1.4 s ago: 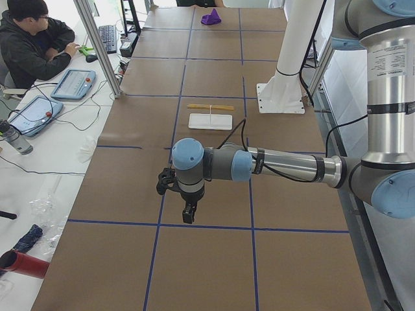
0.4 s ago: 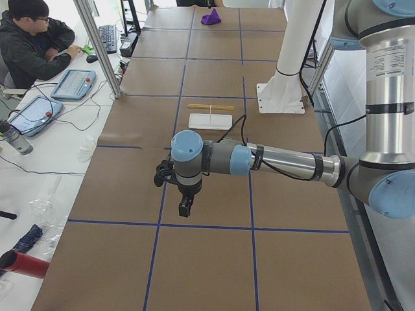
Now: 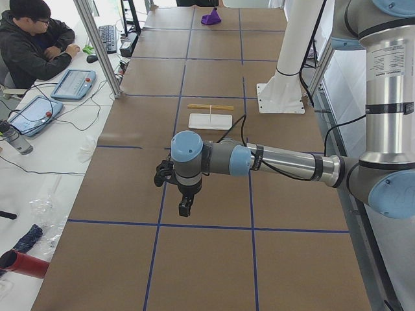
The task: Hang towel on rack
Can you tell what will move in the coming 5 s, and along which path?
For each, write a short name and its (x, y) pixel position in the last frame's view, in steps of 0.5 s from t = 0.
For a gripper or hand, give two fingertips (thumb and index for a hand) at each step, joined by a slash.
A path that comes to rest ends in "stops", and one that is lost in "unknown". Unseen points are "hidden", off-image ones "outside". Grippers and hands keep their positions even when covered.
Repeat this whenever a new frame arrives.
purple towel: (211, 18) (210, 18) (210, 18) (207, 19) (198, 27) (191, 35) (192, 45) (194, 53) (199, 57) (205, 61) (207, 63)
left gripper: (184, 216)/(187, 211) (182, 215)/(186, 210) (181, 213)/(185, 208) (174, 205)/(178, 200) (151, 174)/(157, 170) (141, 144)/(147, 141) (162, 117)/(166, 113) (179, 96)/(181, 93) (187, 89)/(189, 86) (196, 81)/(198, 79) (202, 77)/(204, 74)
right gripper: (215, 8)/(217, 8) (213, 8)/(215, 8) (211, 7)/(213, 7) (208, 8)/(210, 8) (197, 13)/(199, 13) (190, 20)/(192, 20) (190, 31)/(192, 31) (192, 39)/(194, 39) (198, 43)/(200, 43) (203, 47)/(206, 47) (206, 49)/(209, 49)
hand on the left: (60, 49)/(57, 55) (62, 46)/(61, 52) (64, 44)/(65, 49) (66, 42)/(69, 46) (67, 43)/(68, 48) stops

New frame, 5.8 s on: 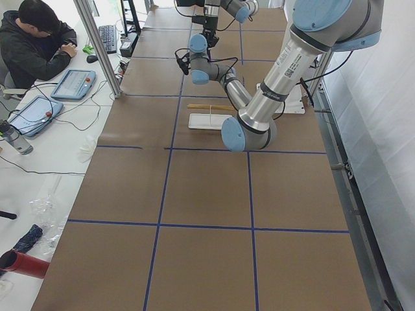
purple towel: (206, 65) (204, 79) (202, 92) (201, 98) (200, 104) hidden hidden hidden hidden (201, 111) (201, 111)
left gripper: (206, 75)/(207, 74) (202, 83)/(203, 82) (198, 91)/(200, 89) (195, 98)/(196, 97) (192, 106)/(193, 104) (188, 115)/(190, 113) (184, 124)/(186, 121) (179, 136)/(182, 132) (169, 167)/(173, 163) (162, 198)/(167, 193) (169, 216)/(173, 210)
right gripper: (206, 50)/(210, 50) (201, 47)/(208, 49) (196, 44)/(205, 48) (193, 41)/(203, 45) (191, 38)/(200, 43) (189, 33)/(198, 38) (189, 27)/(197, 33) (189, 22)/(196, 28) outside outside outside

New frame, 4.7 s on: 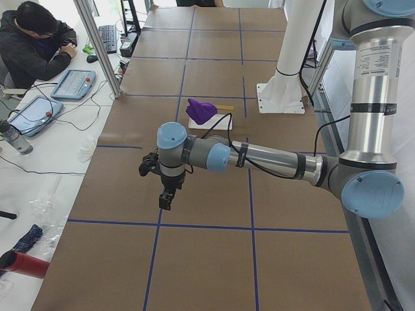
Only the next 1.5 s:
left gripper: (164, 209)/(169, 204) (173, 220)/(177, 215) stops

